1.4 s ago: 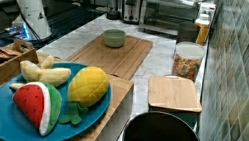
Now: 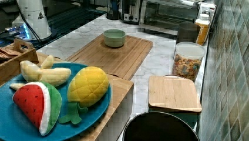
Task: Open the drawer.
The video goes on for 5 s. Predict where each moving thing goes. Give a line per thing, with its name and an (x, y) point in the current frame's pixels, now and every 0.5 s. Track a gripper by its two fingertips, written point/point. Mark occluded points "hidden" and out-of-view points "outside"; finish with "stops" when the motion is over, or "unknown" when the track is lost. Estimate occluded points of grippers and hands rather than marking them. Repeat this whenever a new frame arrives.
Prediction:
wooden drawer: (63, 96) (63, 96) (63, 96) (63, 96) (63, 96) (63, 96) (63, 96) (63, 96) (63, 96) (70, 89) (80, 78)
black robot gripper: outside outside (83, 47)/(103, 40) (80, 52)/(99, 45) (83, 61)/(101, 53) (83, 71)/(101, 63) (81, 78)/(99, 70) (80, 78)/(99, 70) (79, 78)/(99, 70) (84, 72)/(103, 65) (94, 62)/(111, 57)

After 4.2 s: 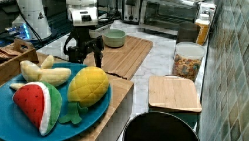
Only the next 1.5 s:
wooden drawer: (63, 96) (74, 85) (85, 74) (95, 62)
black robot gripper: (79, 78)/(98, 70) (88, 68)/(106, 62) (98, 58)/(114, 54) (108, 49)/(122, 45)

